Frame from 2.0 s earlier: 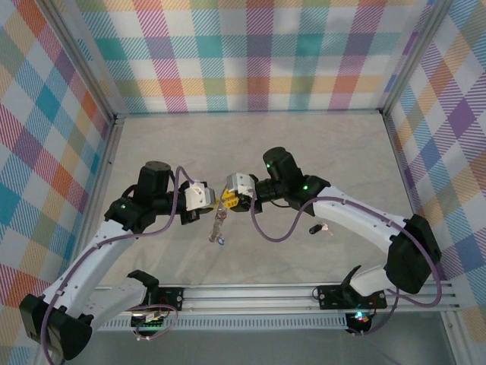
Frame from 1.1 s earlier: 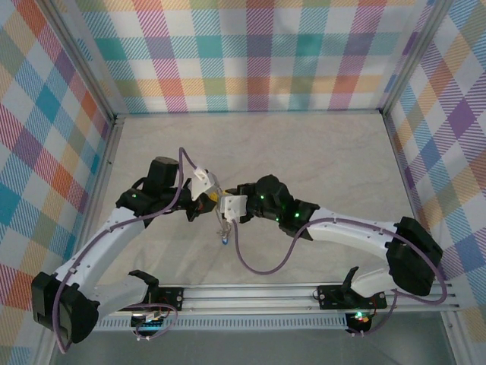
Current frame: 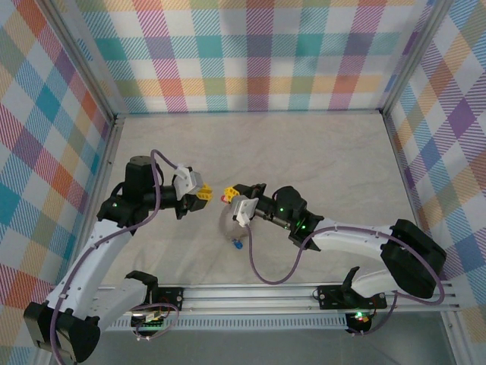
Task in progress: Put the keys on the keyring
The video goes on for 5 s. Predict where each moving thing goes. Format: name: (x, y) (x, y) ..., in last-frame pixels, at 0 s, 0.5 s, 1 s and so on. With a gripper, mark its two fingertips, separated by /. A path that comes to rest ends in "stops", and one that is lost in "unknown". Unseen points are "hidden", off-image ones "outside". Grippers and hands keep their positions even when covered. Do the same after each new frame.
large metal keyring plate: (235, 218) (257, 210) (257, 210) (257, 210) (257, 210) (257, 210) (253, 209) (251, 209) (250, 209) stops
key with red tag: (224, 199) (241, 194) (241, 194) (241, 194) (241, 194) (241, 194) (241, 191) stops
key with blue tag: (237, 243) (241, 229) (241, 229) (241, 229) (241, 229) (241, 229) (237, 228) (234, 227) (232, 227) stops
robot's left gripper: (211, 191)/(212, 196) (205, 183)/(209, 189) (183, 170)/(206, 180) (180, 172)/(205, 176) (172, 174)/(199, 176) (172, 177)/(199, 181) stops
robot's right gripper: (226, 190)/(226, 190) (255, 171)/(266, 158) (274, 195)/(286, 184) (273, 232)/(275, 216) (259, 215)/(267, 212) (256, 234)/(266, 234) (234, 229)/(245, 228) (259, 218)/(270, 218) (247, 229)/(258, 227) (250, 218)/(261, 216) (250, 223)/(262, 221)

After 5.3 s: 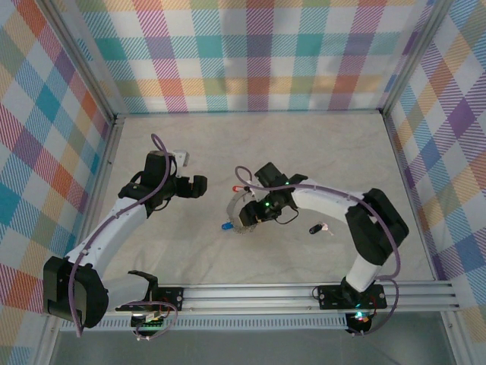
robot's left gripper: (176, 178)/(202, 182) (178, 178)/(203, 182) (177, 178)/(203, 182) (177, 178)/(203, 182) (178, 178)/(203, 182) (178, 178)/(203, 182) (177, 178)/(203, 182) (177, 178)/(203, 181) (177, 177)/(203, 181) (178, 177)/(203, 181) (185, 175)/(209, 181)
robot's right gripper: (243, 222)/(255, 219) (259, 221)/(265, 218) (255, 222)/(261, 219) (258, 219)/(264, 216) (258, 218)/(266, 213) (259, 215)/(264, 213) (258, 217)/(261, 215) (258, 218)/(262, 216) (258, 219)/(261, 217) (257, 218)/(259, 217) (259, 214)/(261, 214)

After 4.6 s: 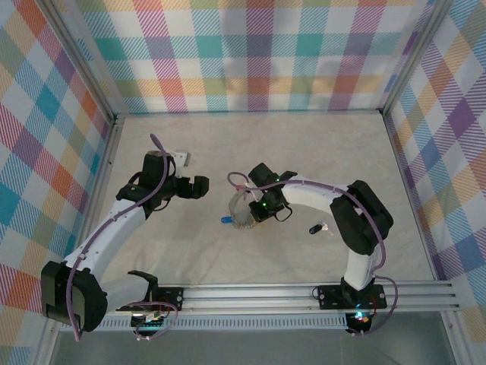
robot's left gripper: (179, 177)/(204, 182) (188, 176)/(211, 184) (191, 175)/(213, 186) (191, 176)/(213, 186) (191, 177)/(213, 188) (191, 177)/(213, 188) (195, 177)/(215, 190) (220, 175)/(229, 194) (223, 186)/(230, 207) (223, 189)/(231, 209) (221, 186)/(231, 205)

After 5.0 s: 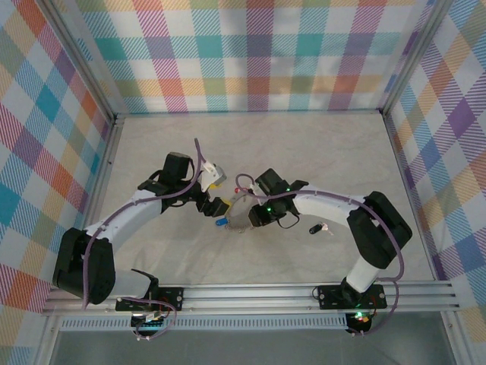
large metal keyring plate: (246, 209) (245, 209) (245, 209) (245, 209) (245, 209) (246, 209) (248, 217) (249, 227) (245, 226) stops
key with red tag: (241, 190) (241, 190) (241, 190) (241, 190) (242, 190) (243, 191) (248, 201) (257, 227) (253, 225) (250, 222) (250, 222)
key with blue tag: (222, 222) (222, 222) (222, 222) (222, 222) (222, 222) (222, 223) (235, 241) (243, 259) (241, 253) (236, 250) (235, 249)
robot's left gripper: (221, 186)/(231, 205) (221, 186)/(231, 204) (221, 186)/(231, 204) (221, 187)/(231, 205) (221, 187)/(231, 205) (223, 188)/(232, 206) (230, 191)/(232, 209) (240, 199)/(241, 213) (241, 204)/(241, 215) (242, 207)/(242, 216) (243, 207)/(243, 212)
robot's right gripper: (253, 220)/(260, 218) (254, 223)/(261, 220) (254, 223)/(260, 221) (255, 222)/(259, 220) (255, 223)/(258, 222) (256, 221)/(256, 221) (257, 219)/(257, 219) (251, 216)/(251, 215) (248, 213)/(248, 212) stops

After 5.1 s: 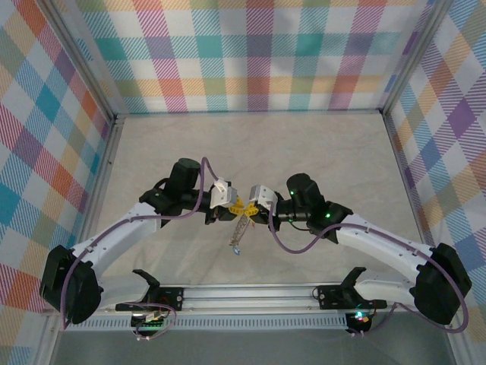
large metal keyring plate: (242, 224) (243, 224) (243, 224) (243, 226) (243, 227) (246, 228) (248, 229) (248, 228) (248, 227) (252, 227) (255, 227)
key with red tag: (251, 222) (251, 221) (251, 223) (250, 226) (249, 230) (250, 233) (252, 236) (251, 231) (250, 227) (254, 228) (258, 229)
key with blue tag: (236, 250) (236, 250) (237, 250) (239, 252) (240, 253) (242, 257) (244, 260) (243, 258) (243, 255) (250, 258) (257, 261)
robot's left gripper: (244, 207)/(243, 212) (244, 211)/(244, 212) (244, 213)/(244, 213) (244, 213)/(244, 213) (245, 214)/(245, 214) (246, 211)/(245, 219) (247, 212)/(246, 220) (248, 216)/(248, 218) (249, 218)/(249, 218) (255, 211)/(255, 211) (254, 212)/(254, 212)
robot's right gripper: (245, 213)/(245, 213) (246, 213)/(246, 212) (248, 218)/(249, 214) (248, 221)/(250, 215) (248, 217)/(248, 216) (250, 219)/(250, 219) (250, 220)/(250, 220) (250, 220)/(250, 219) (251, 222)/(252, 217) (255, 221)/(256, 217) (255, 215)/(257, 210)

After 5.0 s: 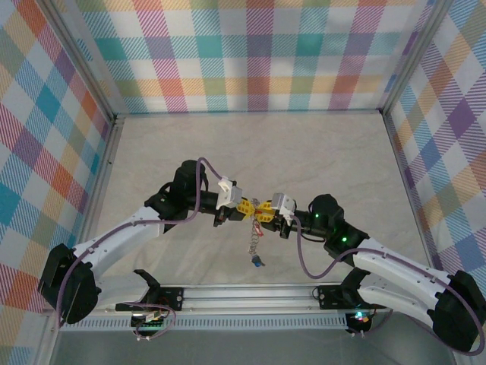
key with red tag: (258, 229) (256, 224) (254, 219) (253, 219) (253, 219) (248, 218) (245, 228) (249, 224) stops
key with blue tag: (257, 261) (251, 255) (245, 249) (247, 252) (248, 252) (250, 252) (254, 259) (254, 254) (246, 253) (252, 255) (250, 252)
robot's left gripper: (254, 212)/(254, 212) (254, 212)/(254, 212) (254, 211)/(254, 211) (253, 213)/(253, 213) (254, 214)/(254, 214) (253, 212)/(253, 213) (250, 214)/(249, 221) stops

